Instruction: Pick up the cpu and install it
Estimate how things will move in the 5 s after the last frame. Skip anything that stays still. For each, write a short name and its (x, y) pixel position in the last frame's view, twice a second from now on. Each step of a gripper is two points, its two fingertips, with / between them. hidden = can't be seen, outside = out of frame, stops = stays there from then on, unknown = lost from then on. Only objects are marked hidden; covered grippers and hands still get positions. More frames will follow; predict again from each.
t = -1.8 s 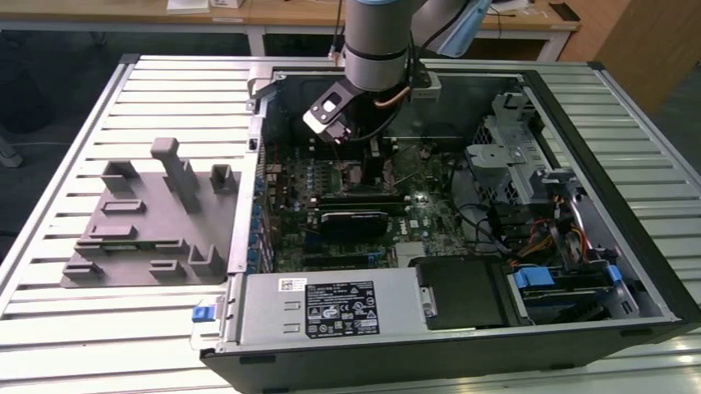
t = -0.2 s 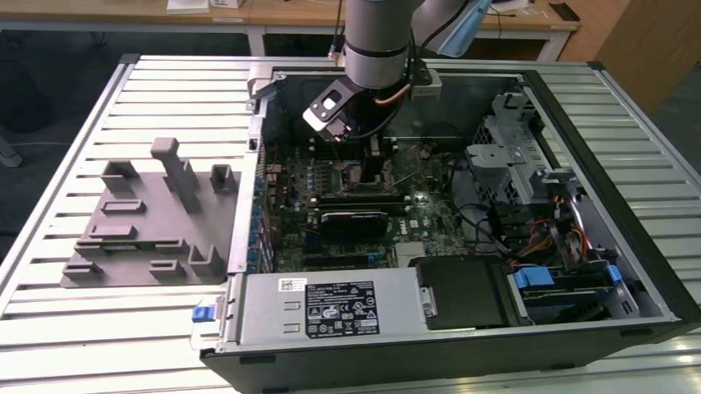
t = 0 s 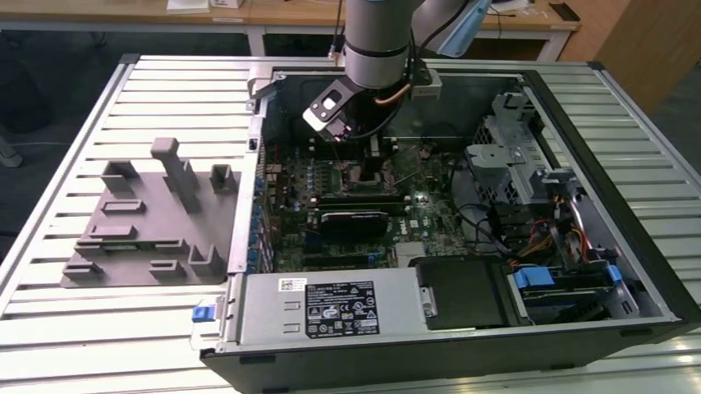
gripper: (366, 185)/(363, 166) (365, 181)/(363, 171) (364, 177)/(364, 175) stops

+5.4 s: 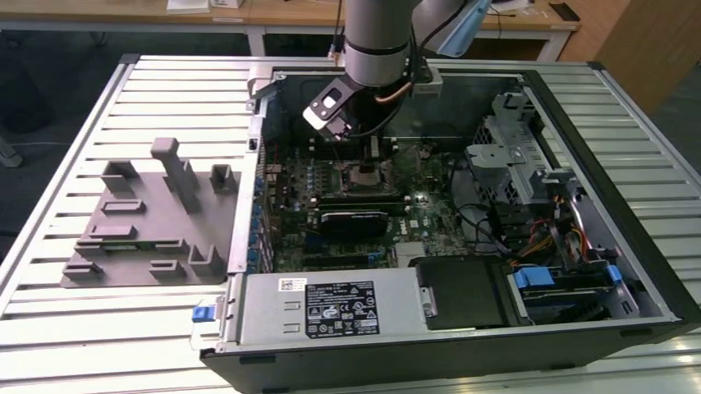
gripper: (365, 176)/(365, 176) (366, 172)/(366, 171) (366, 167)/(366, 167) (367, 164)/(367, 163) (367, 161)/(367, 161) (367, 161)/(367, 161) (367, 161)/(367, 160) (367, 159)/(367, 159) (368, 156)/(368, 156) stops

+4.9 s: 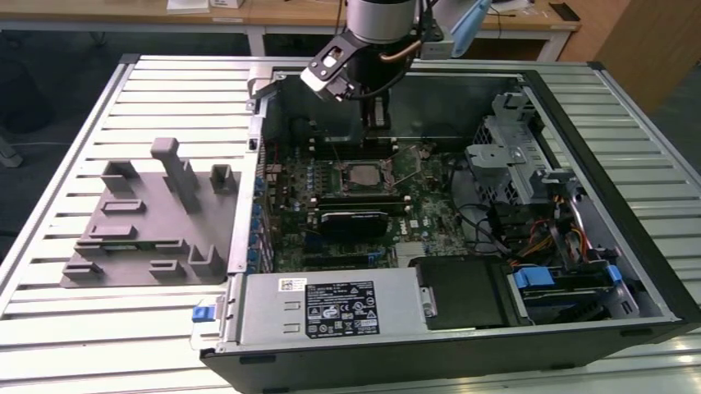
gripper: (368, 152)/(368, 152) (369, 149)/(369, 149) (369, 149)/(369, 148) (371, 149)/(371, 148) (374, 149)/(374, 148) (378, 149)/(378, 148) (382, 149)/(382, 148) (388, 149)/(388, 148) (394, 148)/(394, 148) (399, 148)/(399, 148) (405, 148)/(405, 148)

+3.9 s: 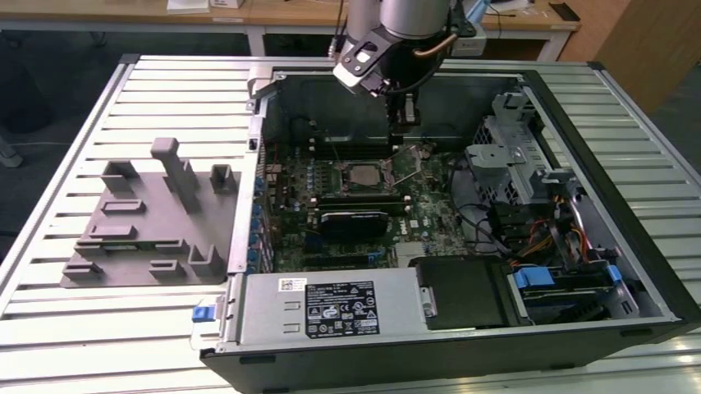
gripper: (392, 148)/(392, 148) (398, 148)/(398, 148) (404, 148)/(404, 148) (410, 148)/(410, 148) (418, 148)/(417, 147) (424, 148)/(424, 147) (429, 147)/(429, 147) (429, 148)/(429, 148) (428, 151)/(428, 151) stops

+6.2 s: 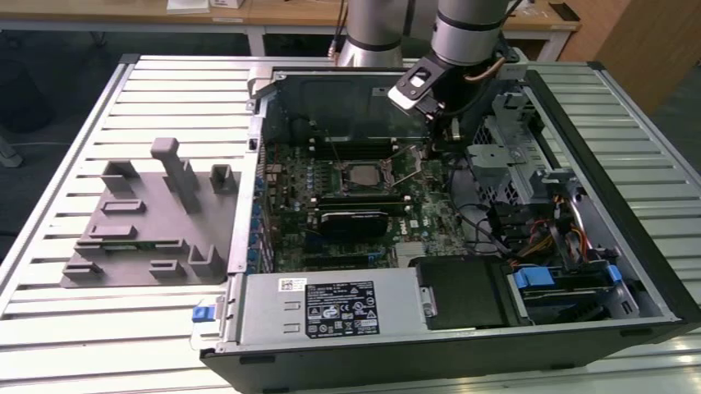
metal CPU socket retention frame: (404, 165) (404, 165) (404, 165) (404, 165) (404, 165) (403, 165) (401, 164) (399, 162) (396, 161) (392, 160) (388, 160)
gripper: (430, 162)/(430, 161) (430, 164)/(430, 163) (430, 164)/(430, 164) (429, 164)/(429, 164) (427, 164)/(427, 164) (423, 164)/(423, 164) (419, 164)/(419, 164) (415, 164)/(415, 164) (411, 164)/(411, 164) (407, 164)/(407, 164) (401, 164)/(401, 164)

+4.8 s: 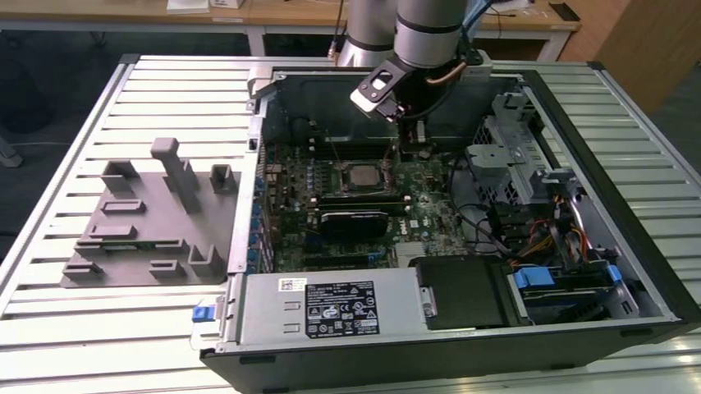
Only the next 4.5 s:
metal CPU socket retention frame: (390, 160) (379, 166) (365, 175) stops
gripper: (403, 164)/(403, 164) (397, 164)/(397, 164) (391, 164)/(391, 164) (385, 165)/(385, 164) (382, 165)/(382, 165) (381, 167)/(381, 167) (378, 169)/(378, 169) (373, 170)/(373, 170) stops

